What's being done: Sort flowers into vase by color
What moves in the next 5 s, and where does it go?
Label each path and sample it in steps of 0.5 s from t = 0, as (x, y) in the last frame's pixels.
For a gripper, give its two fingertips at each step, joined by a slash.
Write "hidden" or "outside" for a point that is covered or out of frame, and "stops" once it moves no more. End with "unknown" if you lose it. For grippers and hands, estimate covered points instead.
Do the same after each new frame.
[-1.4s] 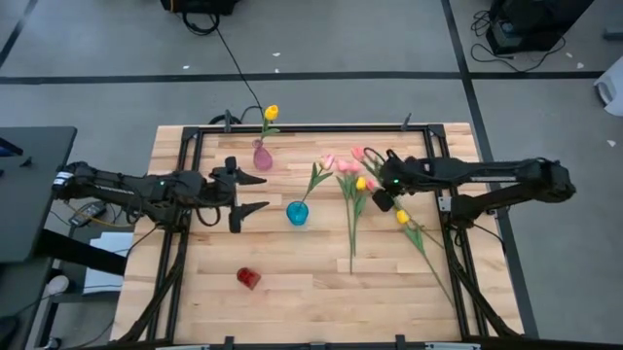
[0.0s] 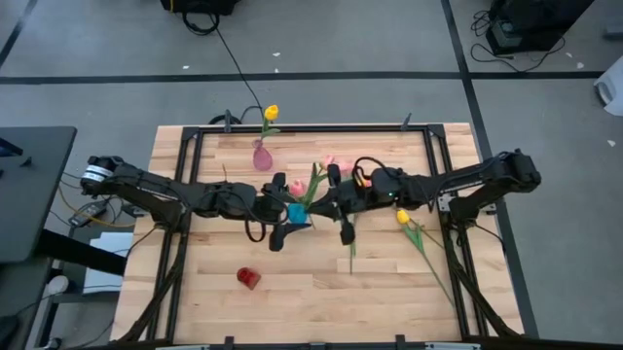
pink tulip: (303, 201) (295, 199) (287, 196) (285, 194) (287, 191) (288, 195) (290, 204) (290, 212) stops
deep pink tulip: (398, 209) (398, 209) (398, 209) (398, 209) (398, 209) (398, 209) (398, 209) (398, 209) (398, 209) (391, 206) (372, 199)
robot's left gripper: (311, 202)/(311, 224) (310, 208)/(310, 218) (305, 207)/(305, 208) (292, 204)/(292, 205) (294, 198)/(294, 198) (292, 199)/(293, 203) (284, 196)/(286, 209) (272, 194)/(274, 207) (265, 199)/(267, 212) (262, 198)/(264, 211) (266, 212)/(265, 226)
robot's right gripper: (304, 209)/(304, 209) (300, 208)/(300, 208) (304, 212)/(304, 206) (325, 222)/(325, 209) (332, 227)/(332, 214) (354, 221)/(356, 210) (386, 208)/(391, 199) (406, 211)/(412, 204) (397, 209)/(403, 202) (399, 210)/(402, 206) (389, 183)/(390, 182)

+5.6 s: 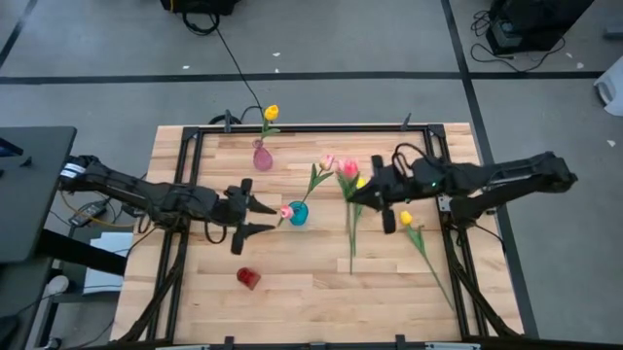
pink tulip: (289, 214) (289, 214) (289, 214) (295, 214) (305, 213) stops
deep pink tulip: (349, 190) (320, 190) (302, 190) (304, 193) (303, 201) stops
robot's left gripper: (276, 213)/(275, 227) (272, 203)/(273, 217) (271, 202)/(271, 216) (269, 200)/(270, 214) (266, 199)/(268, 212) (266, 197)/(268, 211) (267, 199)/(268, 212) (268, 199)/(268, 213) stops
robot's right gripper: (346, 199)/(345, 198) (312, 198)/(312, 196) (297, 193)/(297, 191) (297, 200)/(297, 196) (329, 206)/(331, 194) (361, 217)/(366, 209) (353, 228)/(359, 222) (362, 234)/(369, 228) (407, 255)/(413, 248) (422, 262)/(427, 257) (425, 263)/(431, 259)

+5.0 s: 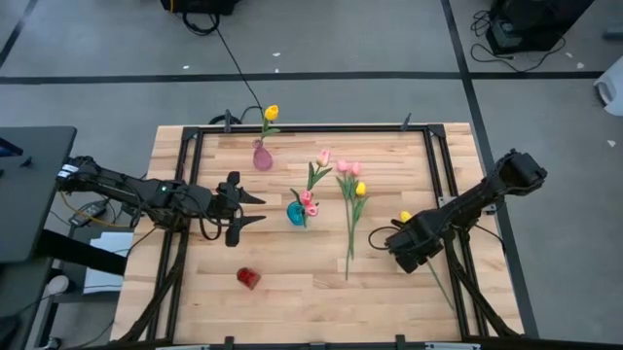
pink tulip: (307, 213) (307, 213) (307, 213) (307, 213) (307, 213) (307, 201) (307, 198) (307, 198) (307, 198) (307, 206) (308, 211)
yellow tulip: (422, 250) (421, 250) (400, 245) (341, 247) (297, 250) (271, 232) (267, 228) (266, 227) (249, 206) (246, 172) (250, 139)
robot's left gripper: (266, 203)/(266, 217) (265, 203)/(266, 217) (265, 203)/(265, 217) (257, 209)/(255, 223) (249, 235)/(242, 249) (261, 231)/(257, 246) (273, 229)/(271, 243) (272, 233)/(271, 237) (262, 227)/(262, 227) (252, 180)/(252, 180) (253, 151)/(253, 151)
robot's right gripper: (425, 263)/(431, 259) (426, 264)/(429, 262) (408, 253)/(408, 253) (342, 256)/(342, 256) (301, 266)/(301, 266) (269, 241)/(269, 241) (267, 238)/(267, 237) (268, 237)/(268, 236) (273, 248)/(273, 239) (305, 273)/(305, 262) (330, 248)/(330, 239)

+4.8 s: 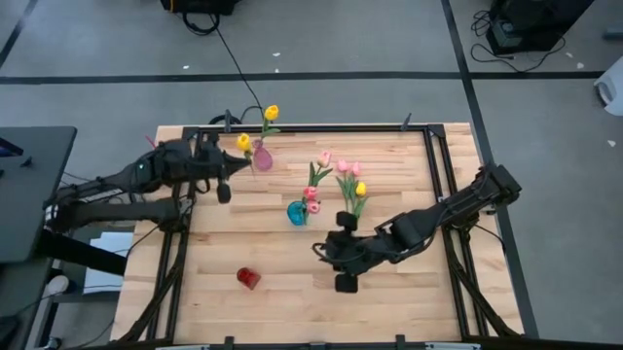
yellow tulip: (247, 151) (253, 122) (256, 120) (258, 118) (261, 121) (261, 122) (261, 122) (258, 125) stops
robot's left gripper: (252, 163)/(252, 163) (256, 133)/(256, 133) (253, 124)/(253, 124) (256, 131)/(256, 131) (252, 141)/(256, 147) (240, 142)/(245, 153) (242, 161)/(246, 173) stops
robot's right gripper: (321, 259)/(322, 249) (337, 233)/(338, 227) (342, 230)/(342, 224) (343, 234)/(343, 228) (343, 231)/(343, 225) (347, 212)/(350, 207) (353, 225)/(357, 222) (350, 229)/(354, 225) (349, 230)/(353, 227) (360, 233)/(363, 228) (352, 235)/(361, 228)

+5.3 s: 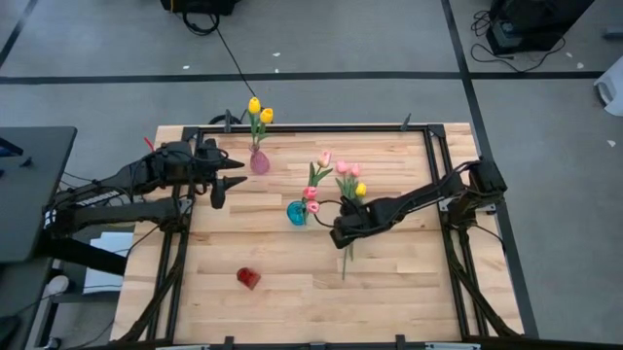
yellow tulip: (354, 217) (354, 217) (352, 219) (353, 213) (343, 187) (325, 147) (319, 137) (312, 150) stops
pale pink tulip: (315, 176) (315, 176) (315, 176) (315, 176) (309, 174) (297, 171) stops
light pink tulip: (348, 203) (348, 203) (341, 207) (336, 209) stops
robot's left gripper: (245, 165)/(247, 178) (245, 166)/(247, 178) (245, 166)/(247, 178) (244, 167)/(247, 179) (253, 180)/(251, 194) (279, 158)/(280, 171) (287, 148)/(286, 162) (312, 160)/(311, 174) (315, 158)/(315, 172) (317, 158)/(316, 167) (315, 167)/(315, 167)
robot's right gripper: (345, 233)/(357, 227) (346, 232)/(355, 228) (352, 230)/(354, 229) (359, 225)/(359, 225) (353, 208)/(353, 208) (334, 166)/(334, 166) (321, 154)/(321, 154) (313, 168)/(313, 168) (313, 164)/(313, 164) (313, 163)/(313, 162) (315, 170)/(316, 163)

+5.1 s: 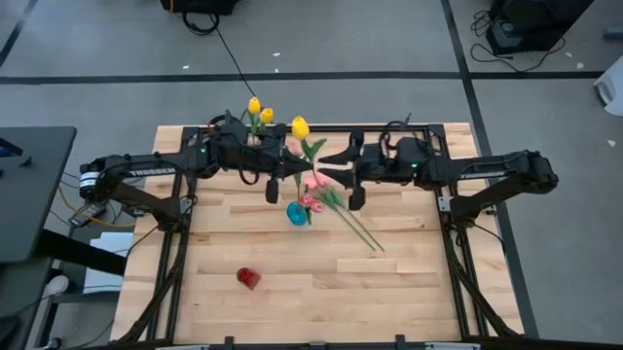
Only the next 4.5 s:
yellow tulip: (309, 149) (254, 122) (252, 118) (251, 118) (249, 117) (246, 114) (246, 121) (246, 129) (239, 132) (235, 132)
robot's left gripper: (313, 166)/(313, 166) (269, 142)/(269, 142) (254, 135)/(254, 135) (249, 125)/(249, 125) (252, 133)/(252, 133) (251, 128)/(252, 128) (253, 139)/(253, 139) (249, 148)/(250, 149) (242, 142)/(248, 149) (234, 153)/(240, 162)
robot's right gripper: (318, 169)/(318, 160) (334, 174)/(334, 163) (335, 201)/(335, 190) (338, 205)/(338, 194) (337, 204)/(338, 192) (337, 204)/(338, 192) (337, 204)/(338, 193) (337, 203)/(338, 192) (337, 200)/(338, 189) (339, 204)/(341, 194)

